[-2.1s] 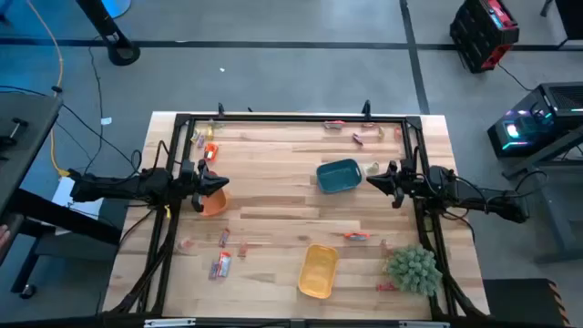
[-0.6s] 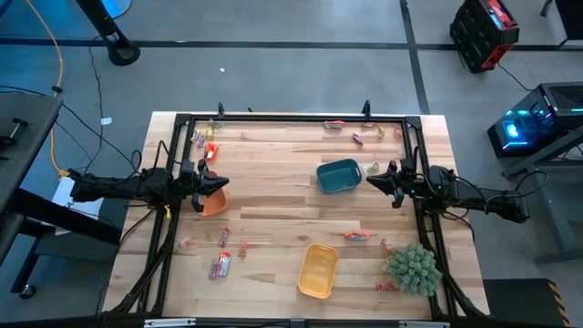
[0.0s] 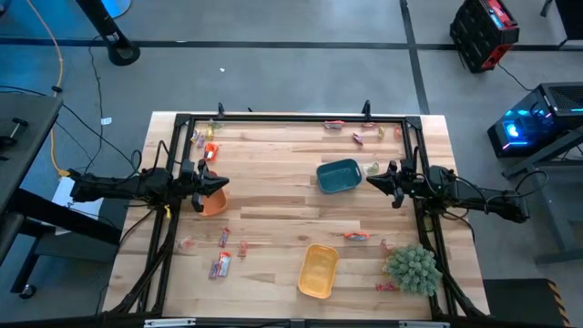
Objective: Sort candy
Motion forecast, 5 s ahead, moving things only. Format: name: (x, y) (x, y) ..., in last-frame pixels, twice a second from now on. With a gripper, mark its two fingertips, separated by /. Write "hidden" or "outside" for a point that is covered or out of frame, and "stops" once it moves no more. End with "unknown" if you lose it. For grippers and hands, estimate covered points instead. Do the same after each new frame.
yellow tray: (318, 271) (318, 271) (318, 271) (318, 271) (318, 271) (318, 271) (318, 270) (313, 262) (302, 221) (299, 197) (299, 197)
robot's left gripper: (229, 181)/(229, 181) (229, 181)/(229, 181) (229, 181)/(229, 181) (229, 181)/(229, 181) (229, 181)/(229, 181) (218, 163)/(218, 163) (230, 174)/(230, 174) (238, 173)/(238, 173) (228, 169)/(228, 169) (220, 216)/(220, 216) (213, 239)/(215, 242)
robot's right gripper: (366, 178)/(366, 178) (366, 178)/(366, 178) (366, 178)/(366, 178) (377, 154)/(377, 154) (385, 157)/(385, 157) (333, 226)/(333, 226) (317, 260)/(317, 260) (303, 244)/(303, 244) (297, 192)/(297, 192) (293, 170)/(293, 170) (307, 166)/(307, 166)

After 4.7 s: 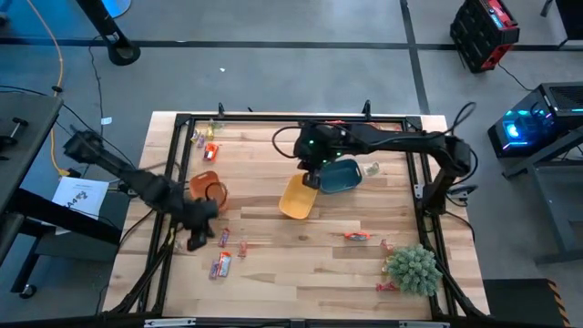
pink and purple candy: (224, 237) (224, 237) (224, 237) (212, 217) (202, 201) hidden (206, 205) stops
orange and white chocolate bar: (210, 152) (210, 152) (210, 152) (210, 152) (210, 152) (210, 152) (210, 152) (210, 152) (210, 152) (231, 153) (266, 169)
robot's left gripper: (212, 238)/(212, 238) (213, 238)/(219, 243) (217, 234)/(224, 238) (228, 235)/(228, 235) (195, 199)/(196, 199) (195, 194)/(203, 196) (198, 146)/(208, 149) (200, 140)/(208, 143) (207, 151)/(214, 155) (219, 147)/(220, 148) (274, 184)/(274, 184)
robot's right gripper: (300, 167)/(300, 167) (308, 165)/(308, 165) (310, 166)/(310, 166) (310, 165)/(310, 165) (309, 163)/(309, 163) (308, 162)/(308, 162) (298, 151)/(298, 151) (295, 154)/(295, 154) (293, 154)/(293, 154) (293, 154)/(293, 154) (303, 139)/(303, 139)

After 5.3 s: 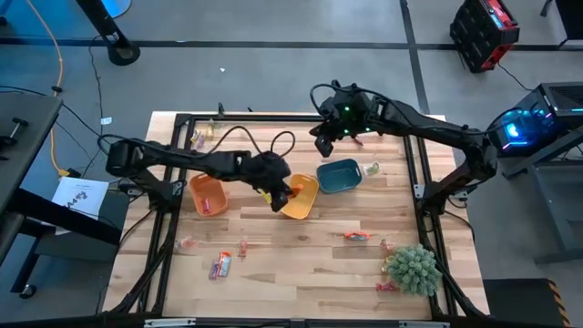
orange and white chocolate bar: (293, 190) (298, 192) (302, 194) (303, 192) (302, 189) (301, 189) (301, 198) stops
robot's left gripper: (291, 191)/(292, 193) (297, 186)/(301, 194) (294, 186)/(298, 198) (303, 189)/(304, 201) (299, 183)/(303, 190) (297, 183)/(300, 191) (297, 183)/(300, 191) (290, 184)/(290, 195) (269, 191)/(271, 199) (264, 187)/(268, 194) (270, 186)/(274, 192)
robot's right gripper: (311, 133)/(311, 133) (335, 142)/(335, 142) (350, 129)/(350, 129) (351, 133)/(351, 133) (329, 163)/(329, 163) (314, 184)/(314, 184) (305, 189)/(305, 189) (317, 181)/(317, 181) (350, 145)/(350, 145) (356, 144)/(361, 142) (354, 141)/(362, 138)

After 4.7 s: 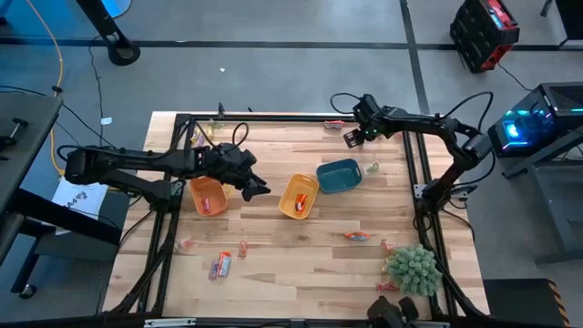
magenta wrapped candy: (358, 139) (363, 145) (359, 154) (328, 164) (292, 166) (281, 160) (278, 152) (277, 143) (276, 142) (270, 145) (255, 156)
robot's left gripper: (266, 185)/(270, 192) (273, 186)/(276, 192) (281, 174)/(282, 180) (280, 166)/(282, 174) (264, 167)/(268, 176) (279, 157)/(281, 166) (280, 144)/(276, 154) (281, 139)/(277, 150) (283, 141)/(280, 149) (282, 145)/(282, 146) (251, 160)/(251, 160)
robot's right gripper: (356, 138)/(363, 135) (356, 144)/(362, 142) (361, 142)/(361, 142) (319, 160)/(319, 160) (285, 164)/(285, 164) (273, 157)/(273, 157) (275, 137)/(275, 137) (274, 134)/(274, 134) (273, 137)/(273, 136) (276, 133)/(276, 128) (298, 121)/(298, 112)

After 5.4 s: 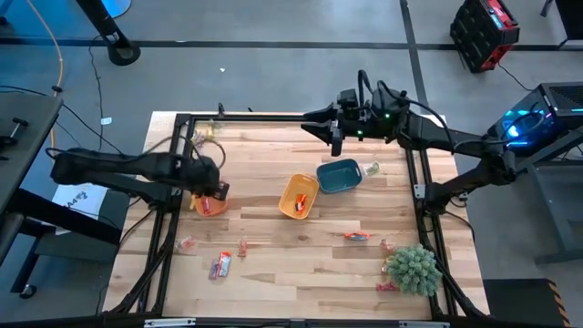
orange tray: (209, 193) (210, 193) (228, 189) (246, 185) stops
pink and purple candy: (206, 205) (207, 205) (222, 199) (237, 193) stops
magenta wrapped candy: (217, 190) hidden hidden hidden hidden (256, 179) stops
pale pink wrapped candy: (243, 249) (243, 249) (243, 249) (243, 249) (243, 249) (243, 249) hidden hidden (319, 172) (342, 176) (343, 174)
robot's left gripper: (215, 190)/(215, 190) (214, 193)/(216, 193) (249, 184)/(249, 184) (255, 175)/(260, 179) (234, 200)/(242, 207) (234, 237)/(238, 248) (239, 242)/(243, 251) (270, 207)/(270, 207) (321, 163)/(322, 164) (317, 173)/(318, 182) (249, 212)/(253, 219)
robot's right gripper: (302, 125)/(304, 117) (301, 126)/(304, 117) (302, 127)/(304, 118) (302, 130)/(305, 122) (303, 129)/(306, 121) (305, 128)/(308, 120) (306, 133)/(310, 125) (316, 129)/(318, 120) (322, 119)/(325, 111) (322, 118)/(325, 111) (319, 125)/(324, 118)

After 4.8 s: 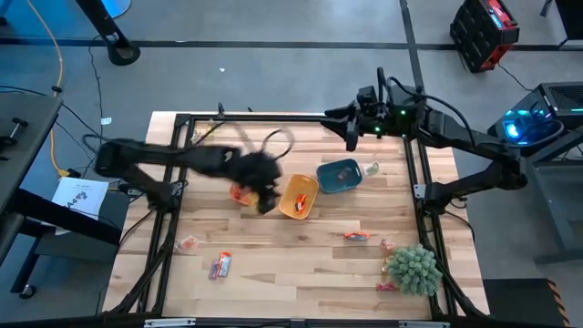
orange and blue chocolate bar: (224, 264) (224, 264) (229, 254) (242, 227) (277, 192) (295, 185) (288, 204) (287, 210) stops
robot's left gripper: (276, 187)/(278, 196) (224, 241)/(231, 245) (221, 260)/(229, 263) (238, 237)/(238, 237) (278, 180)/(278, 180) (299, 179)/(302, 183) (285, 195)/(289, 202) (223, 235)/(229, 244) (207, 266)/(218, 268) (218, 257)/(219, 257) (243, 192)/(243, 192)

